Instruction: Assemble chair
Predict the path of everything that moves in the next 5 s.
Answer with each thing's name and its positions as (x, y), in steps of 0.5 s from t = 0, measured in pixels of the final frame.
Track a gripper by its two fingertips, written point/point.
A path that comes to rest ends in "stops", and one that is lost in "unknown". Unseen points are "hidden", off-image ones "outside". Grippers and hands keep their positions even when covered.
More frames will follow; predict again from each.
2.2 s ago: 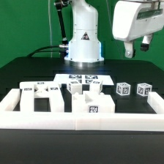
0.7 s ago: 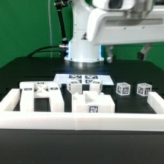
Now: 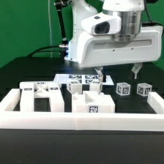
white chair seat: (93, 103) (93, 103) (93, 103) (93, 103) (94, 104) (103, 104) (118, 106) (133, 109) stops
gripper: (105, 82)/(129, 79) (100, 94)/(125, 91) (97, 100)/(122, 97) (101, 104)/(118, 102) (109, 103)/(110, 103) (111, 103)/(112, 103) (135, 106)/(136, 106) (150, 109)/(152, 109) (128, 109)/(152, 108) (128, 96)/(156, 95) (108, 84)/(134, 83)

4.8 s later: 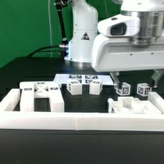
gripper: (119, 88)/(146, 86) (102, 84)/(128, 82) (95, 79)/(120, 79) (88, 78)/(113, 78) (81, 81)/(104, 81) (84, 79)/(106, 79) (88, 78)/(110, 77) (85, 82)/(107, 81) (83, 83)/(105, 83) (88, 83)/(110, 83) (86, 87)/(108, 88)

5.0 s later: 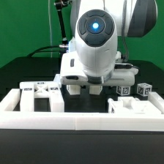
white chair leg: (96, 87) (96, 87) (96, 87) (97, 83) (98, 69) (98, 66) (97, 58) (110, 63) (123, 68) (136, 71) (149, 75)
white chair leg: (74, 87) (71, 87) stops
gripper: (86, 87)/(108, 88) (84, 88)/(105, 89) (90, 89)/(100, 89) (92, 88)/(101, 88) (93, 70)/(103, 69) (93, 66)/(104, 64) (91, 56)/(103, 55) (103, 58)/(116, 58) (107, 60)/(120, 60) (140, 64)/(153, 63) (144, 67)/(157, 67)

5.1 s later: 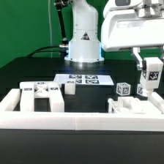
white chair leg: (151, 76) (153, 86) (155, 91) (156, 94) (156, 94) (156, 94) (156, 94) (156, 94) (156, 94) (156, 94) (154, 94)
gripper: (146, 69)/(159, 69) (150, 80)/(163, 79) (148, 85)/(161, 84) (150, 88)/(163, 87) (151, 88)/(163, 87) (145, 88)/outside (144, 79)/outside (144, 77)/outside (144, 81)/outside (143, 89)/outside (151, 88)/(163, 86)

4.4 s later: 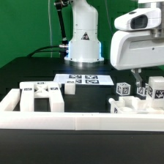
white chair seat: (136, 109) (135, 108) (135, 107) (134, 107) (128, 106) (124, 106) stops
white chair leg: (156, 94) (155, 94) (153, 94) (151, 94) (140, 93) (133, 94) (132, 96) (132, 96) (133, 96) stops
gripper: (144, 87)/outside (147, 88)/outside (151, 88)/(163, 86) (145, 86)/(159, 87) (132, 84)/(143, 87) (127, 84)/(143, 88) (121, 83)/(152, 87) (121, 87)/(151, 88) (120, 89)/(145, 88) (127, 89)/(139, 89) (127, 89)/(140, 90)

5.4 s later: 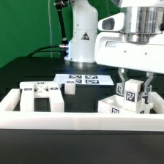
white chair leg: (133, 97) (137, 97) (138, 97) (138, 97) (138, 97) (138, 97) (136, 97) (136, 98) (139, 98) (143, 98) (144, 98)
gripper: (129, 89)/(142, 91) (135, 87)/(145, 91) (130, 85)/(154, 91) (129, 86)/(159, 90) (129, 88)/(158, 88) (125, 89)/(150, 87) (129, 88)/(141, 88) (129, 88)/(143, 88) (132, 88)/(146, 90) (138, 87)/(148, 90) (137, 86)/(155, 92)

